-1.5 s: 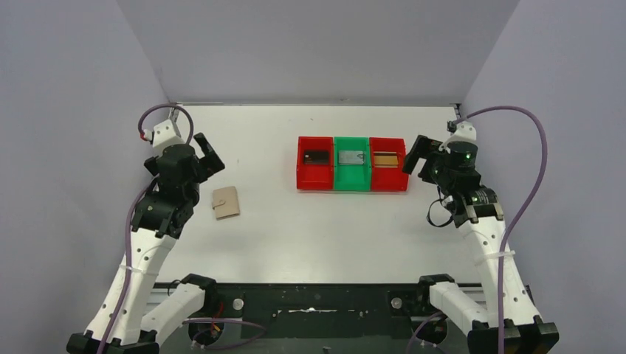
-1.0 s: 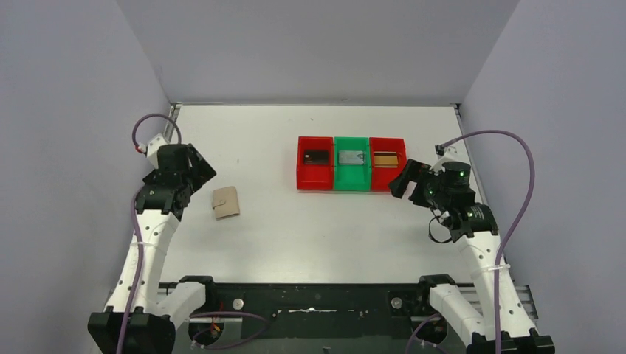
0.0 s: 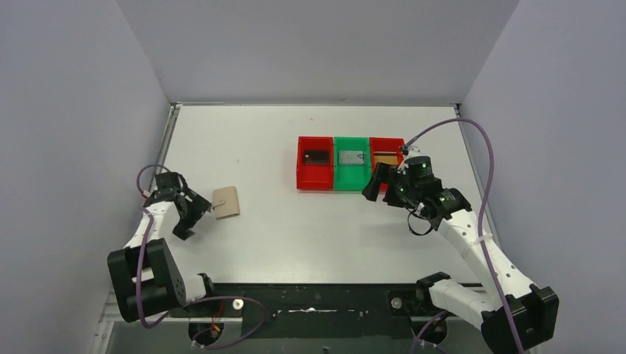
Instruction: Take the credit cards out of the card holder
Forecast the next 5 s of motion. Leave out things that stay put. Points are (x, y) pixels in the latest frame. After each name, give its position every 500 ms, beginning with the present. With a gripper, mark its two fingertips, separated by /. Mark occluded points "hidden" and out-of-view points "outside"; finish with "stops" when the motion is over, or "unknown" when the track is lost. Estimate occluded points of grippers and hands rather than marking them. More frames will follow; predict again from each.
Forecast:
tan card holder: (226, 202) (228, 205) (229, 207) (231, 209) (239, 210) (261, 211) (277, 215) (280, 216) (283, 218) stops
robot's left gripper: (194, 232)/(208, 213) (214, 226)/(230, 213) (224, 224)/(243, 212) (205, 205)/(227, 190) (204, 213)/(225, 197) (237, 212)/(254, 206) (261, 212)/(279, 209) (251, 203)/(272, 196) (280, 204)/(292, 202) (277, 199)/(297, 197) (275, 206)/(291, 204)
robot's right gripper: (363, 192)/(389, 197) (363, 191)/(388, 196) (364, 190)/(389, 195) (365, 189)/(391, 195) (366, 190)/(392, 195) (365, 192)/(391, 198) (363, 194)/(389, 200) (358, 194)/(383, 200) (357, 197)/(382, 202) (355, 198)/(381, 205) (353, 200)/(378, 207)

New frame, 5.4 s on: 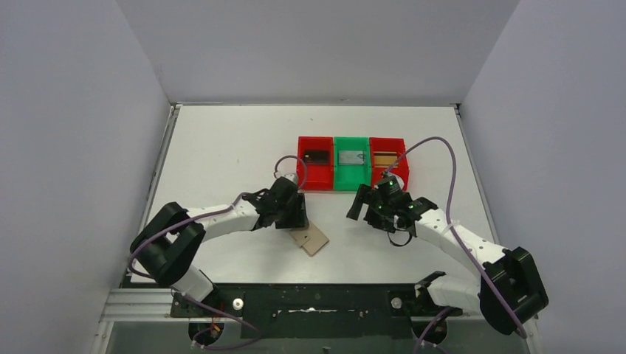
tan card holder: (309, 238) (320, 245) (326, 241) stops
robot's left gripper: (296, 225)/(307, 225) (303, 241)/(313, 240) (315, 253)/(324, 253) (298, 229)/(312, 228) (310, 240)/(320, 241) (311, 249)/(320, 249) (301, 241)/(315, 240) (307, 241)/(319, 240) (313, 243)/(319, 242) stops
robot's right gripper: (348, 216)/(372, 225) (322, 238)/(340, 248) (324, 210)/(339, 220) (334, 227)/(352, 236) (334, 228)/(347, 238) (330, 215)/(347, 224) (328, 235)/(344, 239) (329, 235)/(342, 239) (330, 237)/(337, 239) (331, 234)/(339, 237) (327, 238)/(337, 241)

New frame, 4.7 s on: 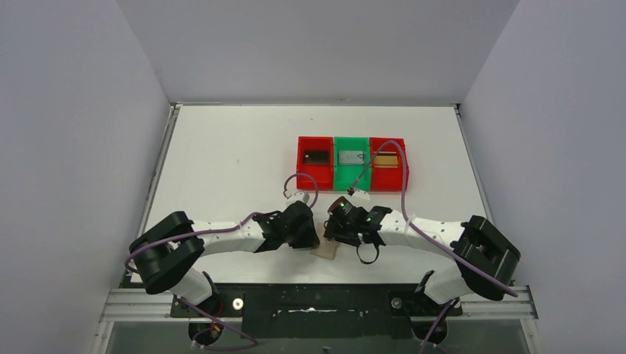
robot's left gripper: (314, 242)/(318, 242) (314, 243)/(317, 242) (314, 243)/(317, 242) (314, 243)/(317, 242) (314, 243)/(316, 243) (314, 243)/(316, 243) (314, 243)/(316, 243) (314, 243)/(316, 243) (312, 243)/(314, 243) (303, 237)/(313, 235) (288, 234)/(304, 231)

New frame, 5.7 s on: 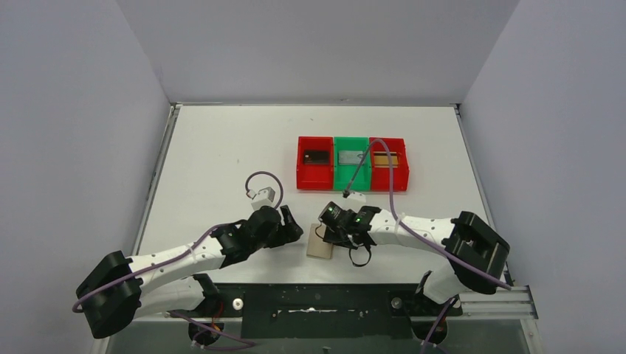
tan card holder: (321, 242) (321, 242) (321, 242) (321, 242) (311, 239) (305, 238) (311, 240) (317, 241) stops
robot's left gripper: (284, 235)/(301, 231) (285, 235)/(301, 232) (287, 236)/(304, 233) (288, 236)/(305, 233) (280, 226)/(302, 220) (271, 226)/(292, 219) (275, 231)/(296, 226) (292, 236)/(310, 235) (298, 236)/(313, 235) (294, 233)/(308, 231) (280, 232)/(302, 227)
robot's right gripper: (330, 239)/(341, 242) (339, 242)/(343, 243) (341, 236)/(344, 237) (340, 238)/(340, 238) (331, 228)/(331, 228) (308, 222)/(309, 222) (339, 239)/(340, 240) (349, 240)/(353, 242) (339, 225)/(351, 229) (319, 222)/(326, 224) (322, 237)/(330, 239)

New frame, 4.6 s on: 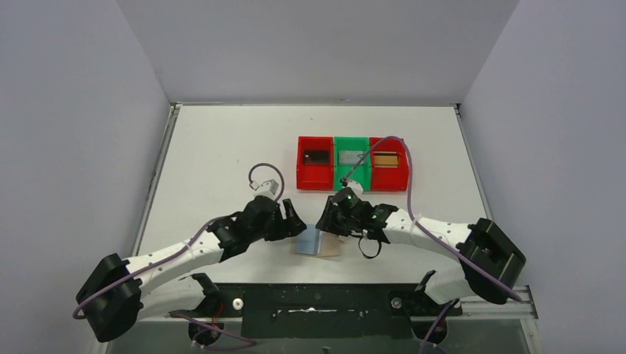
robot's left gripper: (288, 230)/(305, 227) (286, 234)/(304, 230) (299, 240)/(311, 238) (303, 242)/(312, 240) (309, 240)/(314, 239) (317, 238)/(321, 238) (334, 244)/(339, 243) (304, 223)/(318, 221) (283, 231)/(296, 226) (298, 240)/(309, 237) (302, 240)/(313, 237)
robot's right gripper: (318, 226)/(324, 228) (322, 237)/(330, 239) (323, 237)/(330, 239) (323, 237)/(330, 239) (323, 236)/(330, 238) (327, 225)/(337, 230) (355, 215)/(369, 227) (349, 214)/(363, 223) (321, 227)/(335, 233) stops

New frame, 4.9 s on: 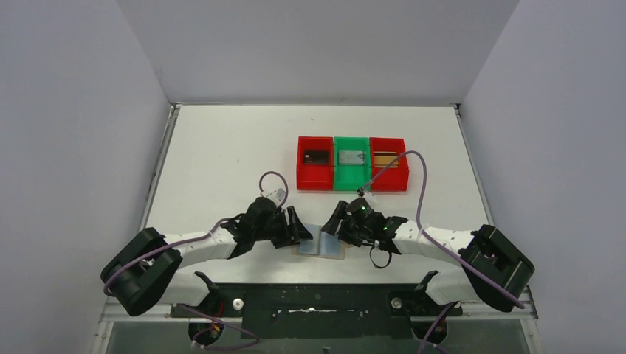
robot's left gripper: (301, 241)/(312, 237) (305, 240)/(316, 238) (310, 241)/(319, 238) (304, 234)/(316, 232) (306, 239)/(317, 236) (309, 239)/(321, 237) (314, 239)/(324, 238) (314, 241)/(323, 239) (312, 237)/(322, 235) (307, 238)/(319, 236) (311, 242)/(322, 240)
robot's right gripper: (324, 229)/(338, 236) (324, 229)/(338, 236) (324, 229)/(337, 235) (324, 229)/(337, 235) (324, 229)/(337, 235) (325, 230)/(336, 235) (322, 231)/(333, 235) (324, 234)/(325, 234) (331, 235)/(332, 236) stops

